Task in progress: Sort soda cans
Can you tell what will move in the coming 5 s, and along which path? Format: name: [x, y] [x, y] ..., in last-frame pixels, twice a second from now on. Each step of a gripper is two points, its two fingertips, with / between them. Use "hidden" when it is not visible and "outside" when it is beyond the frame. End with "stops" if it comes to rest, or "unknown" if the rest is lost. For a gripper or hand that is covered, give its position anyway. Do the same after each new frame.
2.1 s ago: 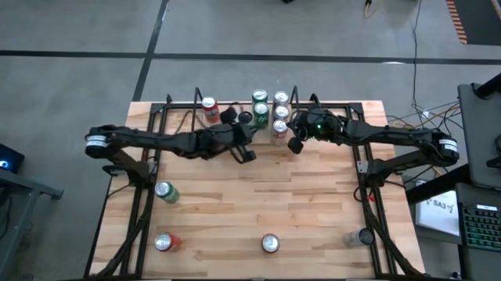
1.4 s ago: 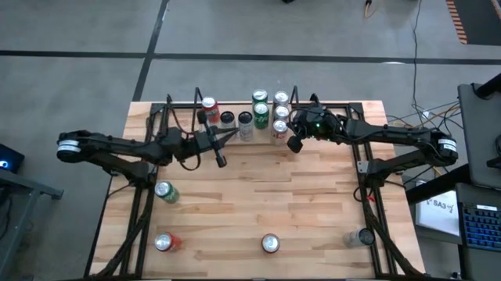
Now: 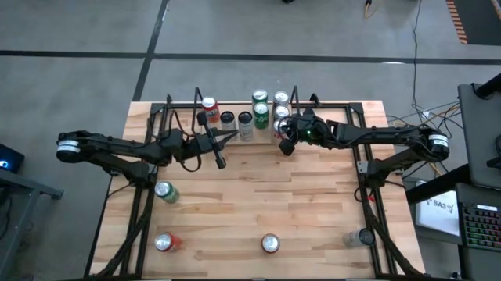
robot's right gripper: [281, 127]/[281, 127] [283, 125]/[283, 125] [280, 124]/[280, 124] [284, 124]/[284, 124] [286, 127]/[286, 127] [286, 125]/[286, 125] [272, 127]/[272, 127] stops

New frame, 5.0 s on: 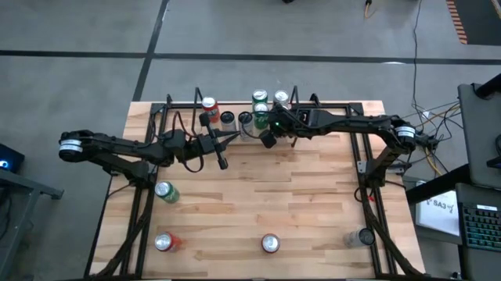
robot's right gripper: [272, 125]/[272, 125] [271, 123]/[271, 123] [286, 130]/[286, 130] [287, 135]/[287, 134] [287, 133]/[287, 133] [284, 134]/[284, 134] [283, 131]/[283, 131] [282, 127]/[282, 127] stops

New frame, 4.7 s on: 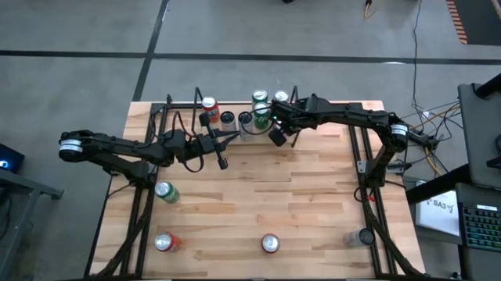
robot's left gripper: [241, 132]/[241, 132] [241, 132]/[241, 132] [241, 132]/[241, 132] [241, 138]/[241, 138] [247, 167]/[247, 167] [239, 189]/[239, 189] [201, 217]/[201, 217] [168, 237]/[168, 237] [163, 240]/[163, 240] [164, 239]/[164, 239] [161, 239]/[162, 243]
robot's right gripper: [286, 127]/[286, 127] [284, 126]/[284, 126] [284, 135]/[284, 135] [281, 135]/[281, 135] [276, 153]/[276, 153] [284, 161]/[284, 161] [285, 162]/[285, 162] [282, 162]/[282, 162] [280, 164]/[280, 164] [278, 167]/[278, 167] [278, 168]/[278, 168]

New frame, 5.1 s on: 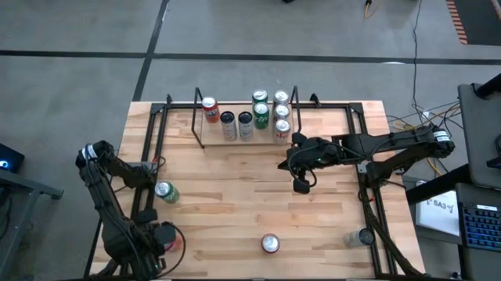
red soda can: [168, 242] [168, 242] [168, 242] [168, 241] [169, 241] [171, 241] [174, 244] [192, 236] hidden hidden [214, 131]
robot's left gripper: [161, 237]/[162, 245] [160, 230]/[163, 250] [161, 230]/[163, 250] [163, 232]/[166, 251] [168, 231]/[171, 249] [168, 228]/[172, 247] [170, 235]/[173, 252] [188, 225]/[190, 243] [205, 181]/[204, 198] [211, 140]/[210, 156] [212, 127]/[209, 143]

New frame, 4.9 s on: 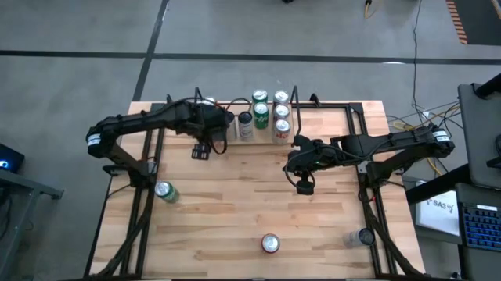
robot's left gripper: [212, 129]/[209, 144] [211, 124]/[208, 139] [211, 125]/[208, 139] [211, 125]/[208, 139] [211, 125]/[209, 139] [212, 125]/[210, 139] [212, 124]/[210, 138] [210, 122]/[209, 136] [210, 123]/[209, 137] [211, 121]/[210, 138] [212, 118]/[211, 137]

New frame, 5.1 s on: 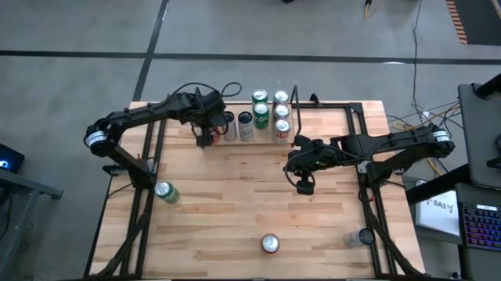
robot's left gripper: [211, 116]/[211, 136] [209, 107]/[210, 126] [211, 122]/[211, 125] [210, 143]/[210, 143] [210, 142]/[210, 142] [210, 139]/[210, 139] [210, 136]/[210, 136] [210, 134]/[210, 134] [212, 133]/[212, 133] [209, 135]/[209, 135] [209, 131]/[209, 131]

